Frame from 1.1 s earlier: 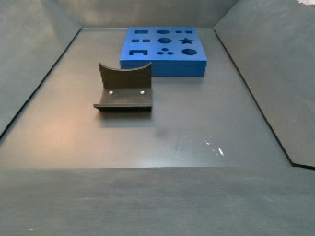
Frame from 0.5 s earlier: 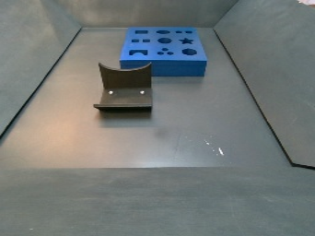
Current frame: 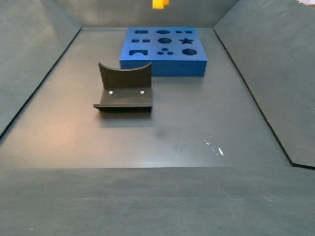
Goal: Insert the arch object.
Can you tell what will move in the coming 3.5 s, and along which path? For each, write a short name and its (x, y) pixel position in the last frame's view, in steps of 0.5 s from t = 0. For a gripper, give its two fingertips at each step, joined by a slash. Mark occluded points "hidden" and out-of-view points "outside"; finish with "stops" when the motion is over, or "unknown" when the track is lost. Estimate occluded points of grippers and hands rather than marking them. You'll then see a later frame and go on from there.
orange arch peg: (160, 3) (152, 6) (145, 10) (141, 20) (137, 29) (137, 33) (138, 35) (140, 37)
robot gripper: outside outside outside (142, 12)/(141, 9) (137, 23)/(137, 19) (136, 28)/(137, 24) (138, 31)/(138, 27) (140, 34)/(139, 30)

